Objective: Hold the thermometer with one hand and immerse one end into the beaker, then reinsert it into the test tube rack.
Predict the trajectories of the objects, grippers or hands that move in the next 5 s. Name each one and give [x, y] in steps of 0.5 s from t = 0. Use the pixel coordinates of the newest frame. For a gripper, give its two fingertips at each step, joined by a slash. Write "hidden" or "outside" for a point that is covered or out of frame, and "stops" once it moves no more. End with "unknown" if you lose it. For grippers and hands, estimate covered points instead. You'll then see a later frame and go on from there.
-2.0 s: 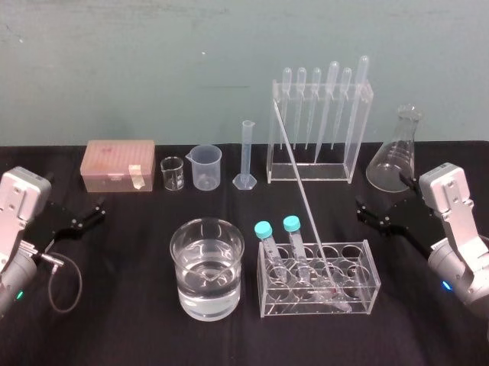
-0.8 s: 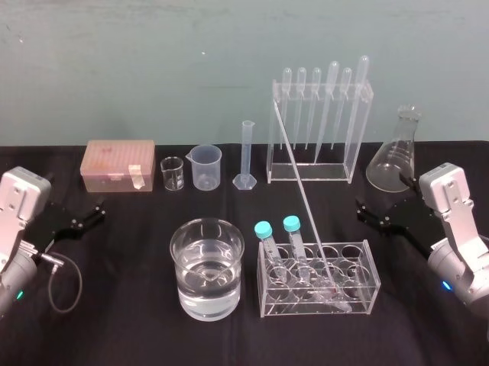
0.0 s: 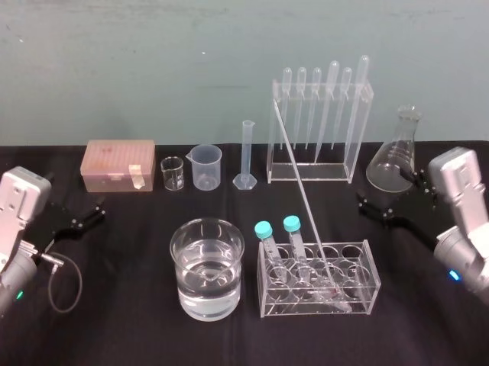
glass thermometer: [305, 197] [305, 197] [305, 197] [305, 197] [304, 197] [303, 197] [302, 195] [304, 179] [319, 127] [300, 70] [214, 107]
robot's right gripper: [352, 189]/[392, 168] [325, 165]/[356, 150] [274, 162]/[303, 143] [257, 157]/[287, 137] [259, 155]/[286, 138] [267, 150]/[279, 143] [275, 148]/[277, 146] [278, 134]/[280, 132] [315, 85]/[318, 83] outside [183, 42]/[185, 40]

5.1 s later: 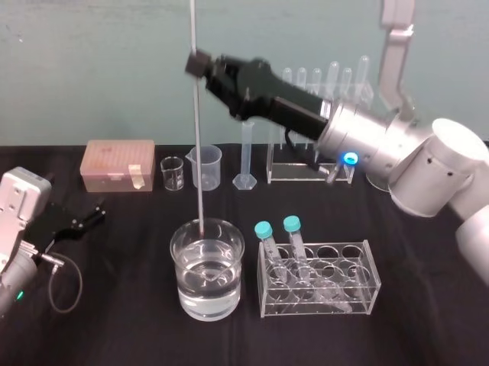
glass thermometer: [196, 114] [196, 173] [196, 198] [194, 199] stops
robot's right gripper: [180, 58]/[182, 56] [174, 141]/[175, 139] [174, 151]/[175, 148] [173, 153]/[174, 150] [173, 152]/[174, 150] [173, 152]/[174, 150] [172, 153]/[174, 150] stops

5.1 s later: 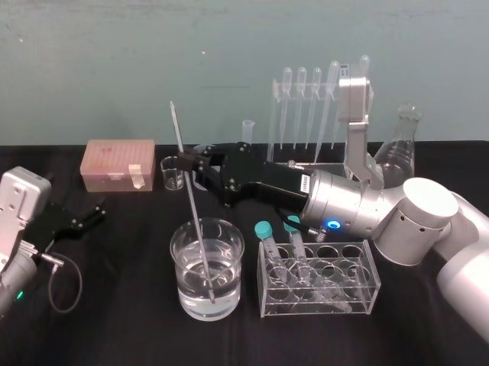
glass thermometer: [193, 202] [193, 203] [193, 203] [193, 204] [192, 199] [204, 174] [263, 143] [322, 111] [335, 135] [324, 165] [315, 186]
robot's right gripper: [170, 157]/[171, 155] [168, 161]/[169, 158] [170, 160]/[171, 157] [170, 159]/[171, 156] [170, 159]/[171, 156] [172, 120]/[174, 117] outside [321, 40]/[323, 38] [329, 83]/[331, 81] [310, 115]/[312, 113] [296, 143]/[298, 141]

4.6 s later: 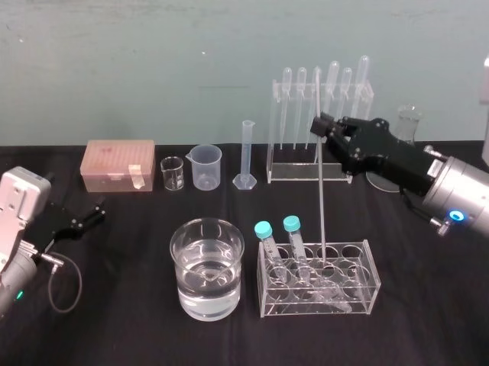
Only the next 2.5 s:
glass thermometer: [321, 170] [313, 191] [314, 197] [300, 204] stops
robot's right gripper: [307, 120]/[309, 118] [295, 147]/[297, 145] [292, 153]/[294, 151] [289, 155]/[295, 149] [280, 161]/[298, 141] [350, 162]/[390, 145]

